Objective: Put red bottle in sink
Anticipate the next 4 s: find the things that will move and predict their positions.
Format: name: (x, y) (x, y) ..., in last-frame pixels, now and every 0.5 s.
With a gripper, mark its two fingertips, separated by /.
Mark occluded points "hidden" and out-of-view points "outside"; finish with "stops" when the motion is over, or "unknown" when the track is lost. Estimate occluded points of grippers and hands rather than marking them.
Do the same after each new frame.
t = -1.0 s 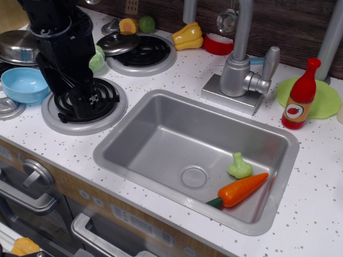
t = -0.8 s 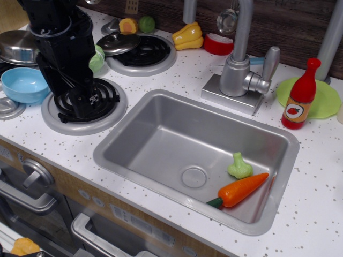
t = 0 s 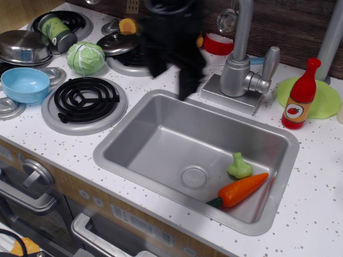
red ketchup bottle: (301, 98) (301, 98) (301, 98) (301, 98) (301, 98) (303, 98) (286, 100) (229, 85) (166, 107)
black robot gripper: (156, 77)/(184, 100) (221, 71)/(252, 91) (270, 66)/(305, 83) (286, 69)/(321, 86) (300, 68)/(333, 85) (311, 74)/(325, 81) (297, 74)/(310, 81) (241, 57)/(254, 63) (170, 82)/(180, 90)

